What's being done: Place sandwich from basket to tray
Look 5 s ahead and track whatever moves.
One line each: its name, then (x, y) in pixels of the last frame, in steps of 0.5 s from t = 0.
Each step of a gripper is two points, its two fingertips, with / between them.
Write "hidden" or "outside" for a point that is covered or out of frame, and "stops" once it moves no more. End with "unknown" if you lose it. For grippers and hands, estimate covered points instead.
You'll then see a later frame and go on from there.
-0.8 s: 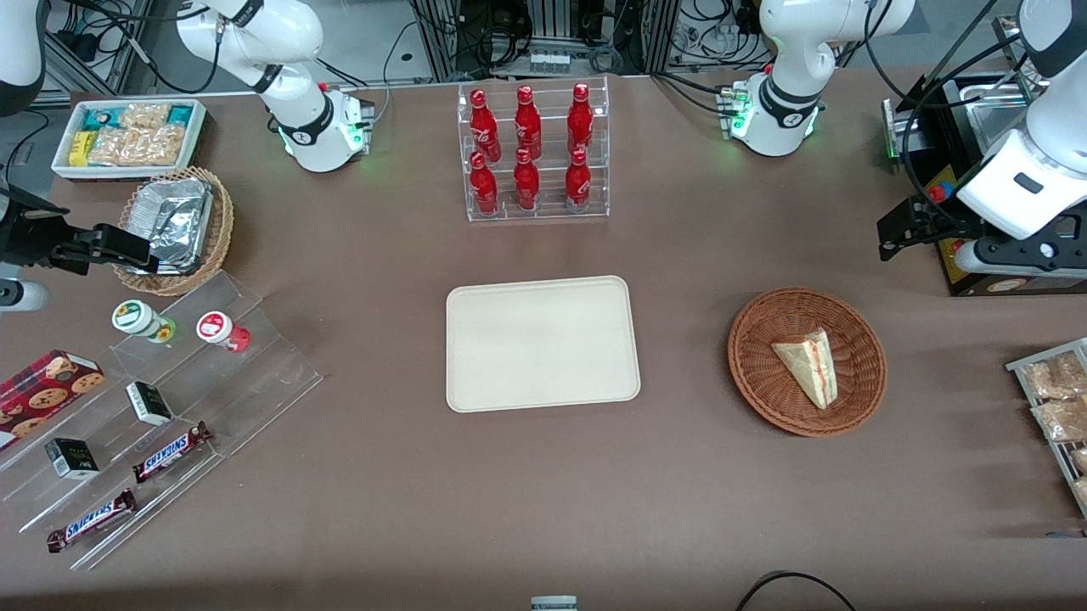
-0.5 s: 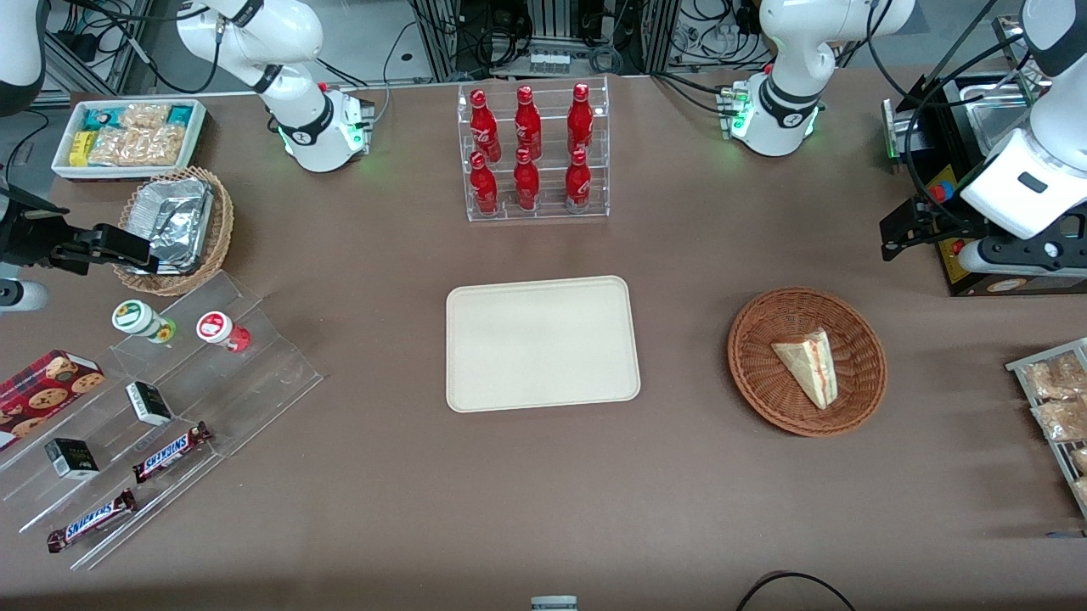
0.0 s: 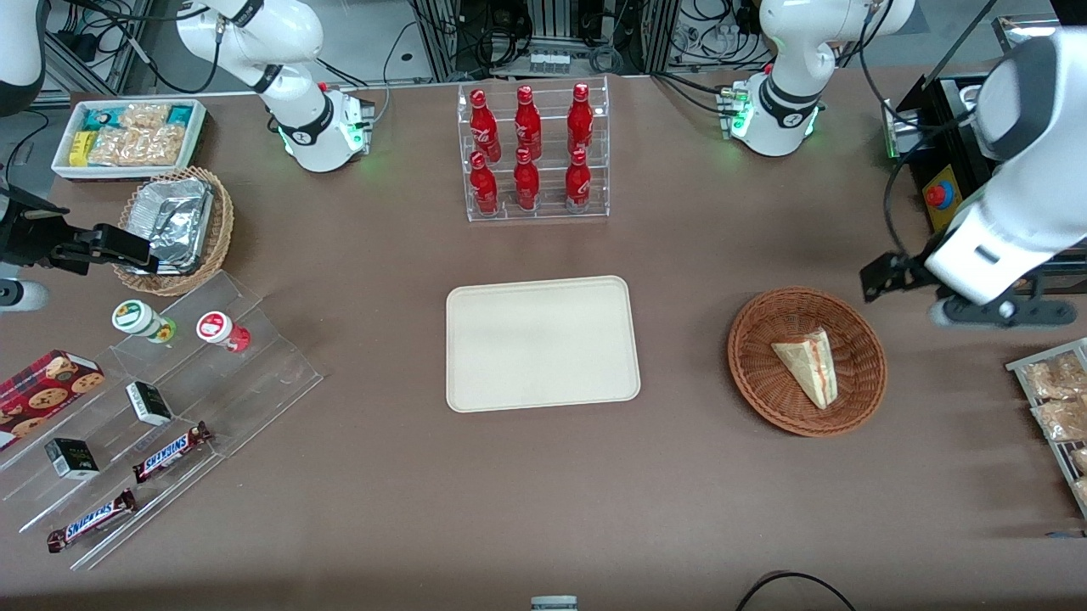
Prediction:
triangular sandwich: (810, 365) (810, 365) (810, 365) (810, 365) (810, 365) (819, 360) (784, 348) (683, 332) (610, 331) (551, 336) (538, 339)
gripper: (867, 298)/(934, 299) (823, 350)/(873, 335) (806, 364)/(844, 341) (800, 363)/(837, 341) (797, 366)/(829, 347) (809, 361)/(821, 354) (814, 328)/(822, 324) (686, 307)/(695, 307) (586, 314)/(595, 314) (547, 320)/(555, 320) (536, 329)/(544, 329)

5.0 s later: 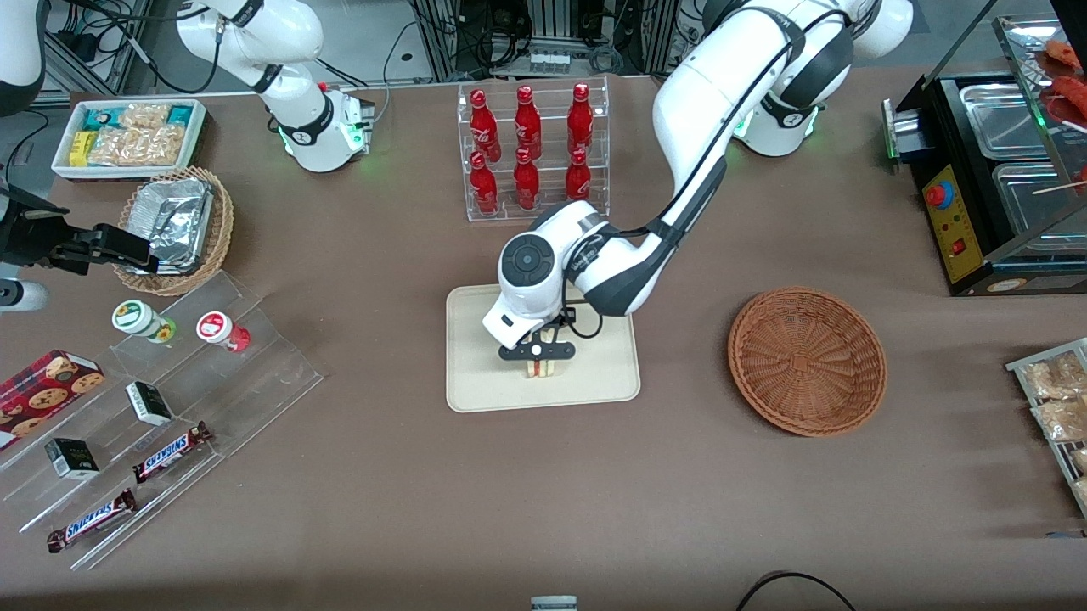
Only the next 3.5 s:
gripper: (537, 329)/(544, 329) (527, 328)/(549, 328) (528, 343)/(577, 335) (616, 346)/(673, 331) (748, 311)/(812, 301) (846, 276)/(916, 274) (892, 259)/(963, 261) (916, 256)/(990, 259)

